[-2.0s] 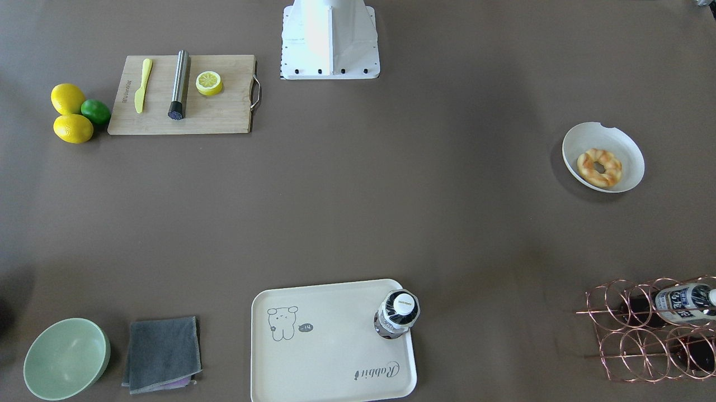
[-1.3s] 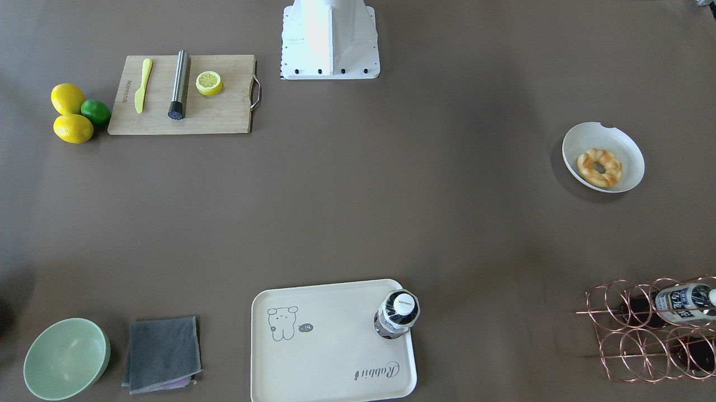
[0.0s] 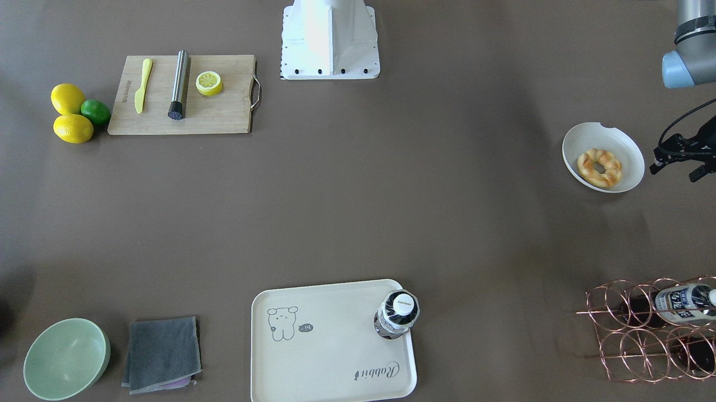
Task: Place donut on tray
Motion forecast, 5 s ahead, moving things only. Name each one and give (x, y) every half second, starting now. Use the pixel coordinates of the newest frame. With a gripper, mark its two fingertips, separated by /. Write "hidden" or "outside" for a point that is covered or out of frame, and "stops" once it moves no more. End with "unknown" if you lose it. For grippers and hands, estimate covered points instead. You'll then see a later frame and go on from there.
white shallow bowl: (603, 157) (603, 160) (604, 162) (597, 164) (577, 163) (540, 154) (469, 145) (389, 143) (340, 139) (301, 134) (286, 132)
golden twisted donut: (600, 168) (600, 170) (601, 172) (595, 173) (574, 173) (539, 164) (471, 157) (396, 157) (348, 154) (310, 150) (295, 147)
robot's left gripper: (690, 179)/(653, 171) (673, 175)/(641, 168) (653, 171)/(631, 167) (636, 170)/(635, 169) (623, 168)/(622, 168) (588, 158)/(587, 157) (514, 149)/(513, 149) (431, 138)/(429, 138) (373, 130)/(371, 130) (338, 125)/(336, 125) (326, 122)/(324, 122)
robot's right gripper: outside outside outside outside outside outside (1, 140)/outside (78, 145)/(34, 150) (158, 139)/(115, 142) (209, 127)/(166, 130) (227, 124)/(187, 126)

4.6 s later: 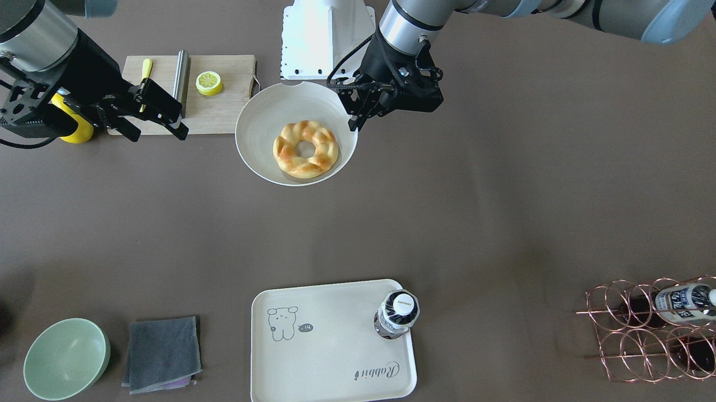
white shallow bowl: (296, 134) (285, 131) (274, 129) (267, 127) (268, 127) (266, 135) (258, 183) (272, 236) (287, 288) (301, 326) (312, 342)
golden twisted donut: (305, 150) (294, 147) (283, 145) (276, 144) (279, 146) (279, 156) (267, 204) (278, 257) (288, 309) (298, 346) (305, 361)
robot's left gripper: (336, 124)/(334, 124) (325, 122)/(323, 122) (324, 122)/(322, 121) (324, 121)/(321, 120) (343, 119)/(306, 115) (370, 111)/(324, 105) (438, 105)/(389, 101) (535, 106)/(484, 100) (626, 103)/(572, 96) (647, 102)/(592, 95) (649, 102)/(594, 96)
robot's right gripper: (212, 127)/(170, 129) (227, 124)/(189, 126) (222, 126)/(206, 127) (217, 122)/(214, 122) (217, 121)/(214, 121) (211, 128)/(209, 128) (212, 183)/(210, 182) (249, 259)/(247, 258) (272, 294)/(271, 292) (285, 300)/(282, 294) (295, 307)/(268, 279)

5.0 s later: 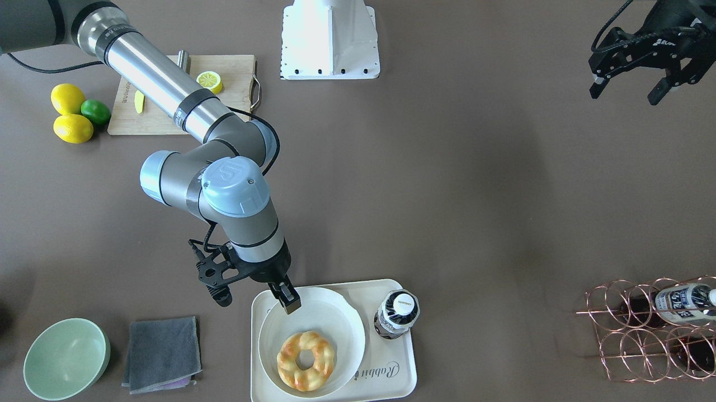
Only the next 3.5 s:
robot's left gripper: (649, 102)/(594, 96) (652, 101)/(598, 96) (663, 102)/(609, 96) (682, 101)/(628, 95) (711, 89)/(656, 82) outside/(694, 66) outside/(707, 66) outside/(709, 71)
robot's right gripper: (296, 307)/(271, 280) (246, 289)/(210, 270) (152, 258)/(112, 249) (40, 215)/outside outside outside outside outside

